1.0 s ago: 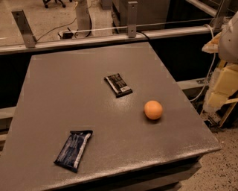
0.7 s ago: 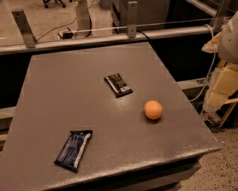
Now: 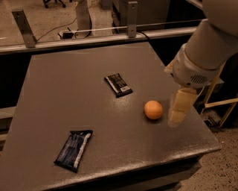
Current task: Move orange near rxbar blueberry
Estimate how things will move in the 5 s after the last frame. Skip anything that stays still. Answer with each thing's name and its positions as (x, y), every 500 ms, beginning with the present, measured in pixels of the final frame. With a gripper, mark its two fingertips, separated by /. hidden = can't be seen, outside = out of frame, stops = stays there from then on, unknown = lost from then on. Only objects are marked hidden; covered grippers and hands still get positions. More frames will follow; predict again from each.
orange: (153, 110) (153, 110) (153, 110) (151, 108) (148, 106) (138, 106) (113, 109) (105, 114) (97, 119) (100, 117) (100, 117)
robot gripper with yellow fingers: (173, 125)/(165, 70) (159, 131)/(150, 81) (156, 133)/(147, 86) (152, 126)/(146, 91) (148, 119)/(144, 96) (138, 116)/(135, 100) (113, 120)/(109, 103) (106, 125)/(102, 108) (98, 131)/(94, 112) (102, 131)/(95, 107) (113, 139)/(97, 95)

